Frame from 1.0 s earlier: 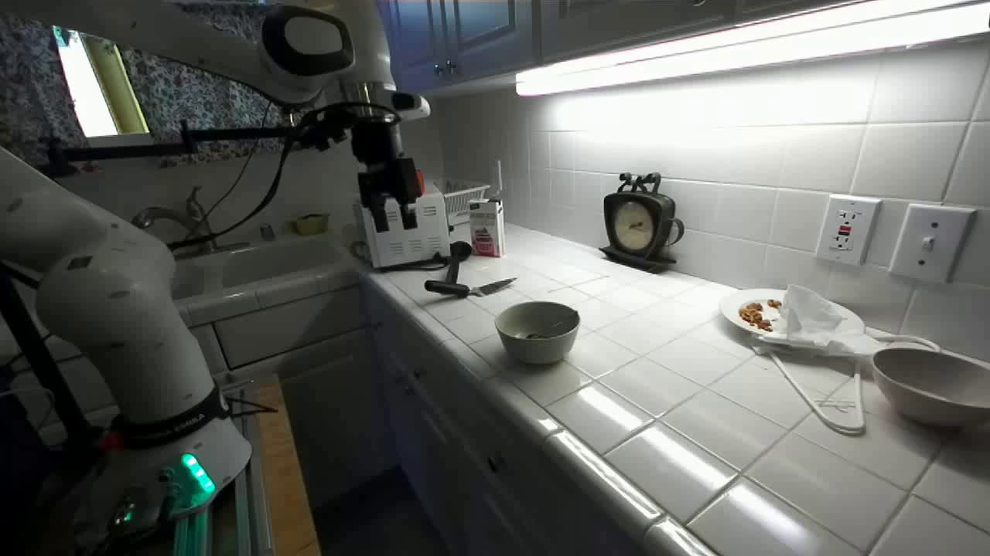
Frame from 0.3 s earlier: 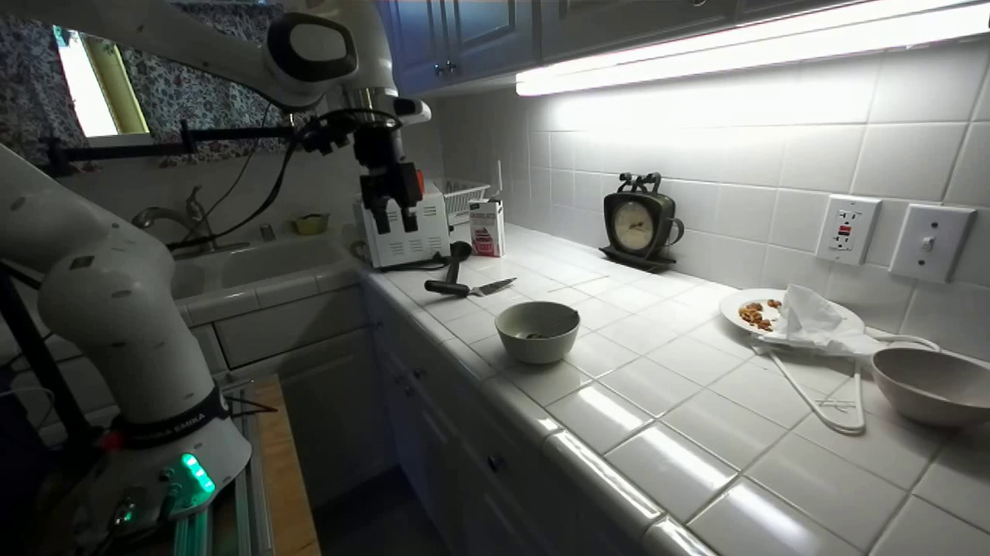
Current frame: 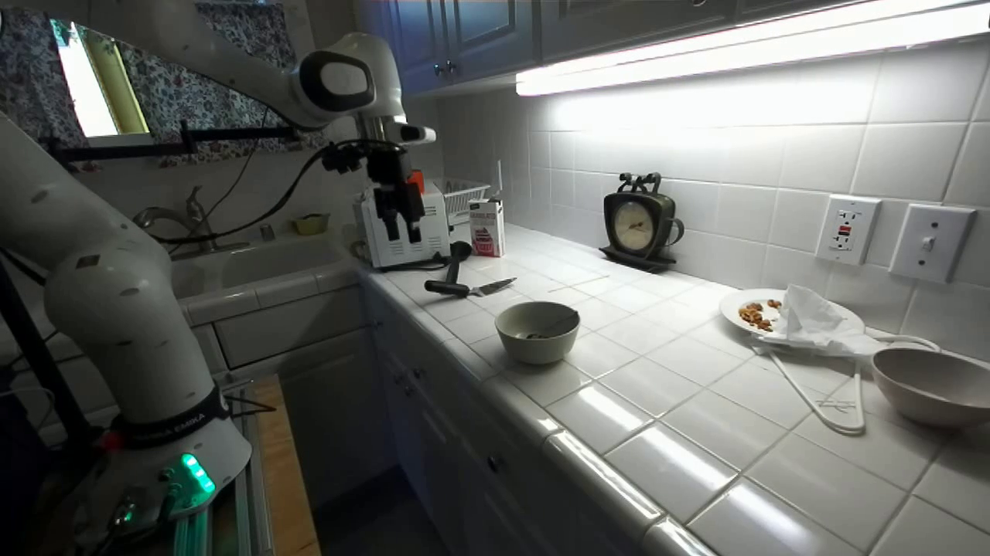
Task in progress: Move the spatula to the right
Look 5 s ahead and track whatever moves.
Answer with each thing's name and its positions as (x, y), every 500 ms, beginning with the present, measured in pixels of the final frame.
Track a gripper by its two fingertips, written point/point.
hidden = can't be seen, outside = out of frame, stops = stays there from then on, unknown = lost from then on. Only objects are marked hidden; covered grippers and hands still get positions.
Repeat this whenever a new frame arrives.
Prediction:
metal spatula with black handle: (467, 287) (467, 287) (467, 287) (467, 287) (467, 287) (467, 287) (467, 286) (476, 267) (489, 249) (516, 271) (543, 293)
gripper: (417, 241)/(398, 240) (436, 245)/(426, 238) (441, 269)/(433, 260) (434, 284)/(425, 272) (445, 289)/(435, 277) (445, 296)/(438, 287) (445, 297)/(441, 293) (444, 271)/(438, 269) (470, 252)/(460, 251) (483, 261)/(472, 256) (489, 292)/(480, 283)

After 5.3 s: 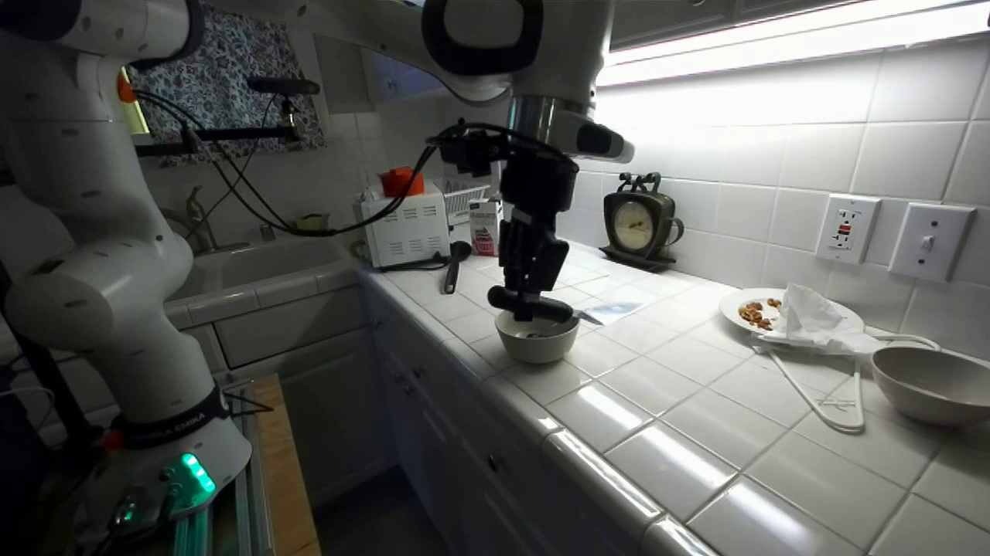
metal spatula with black handle: (562, 307) (575, 314) (588, 328) (603, 350) (621, 365) (638, 380) (647, 390) stops
gripper: (520, 320)/(509, 309) (554, 331)/(540, 320) (554, 333)/(539, 322) (577, 376)/(560, 364) (609, 394)/(588, 381) (620, 398)/(598, 385) (623, 403)/(602, 389) (641, 404)/(600, 378) (652, 378)/(605, 352) (622, 317)/(589, 304) (564, 288)/(537, 277)

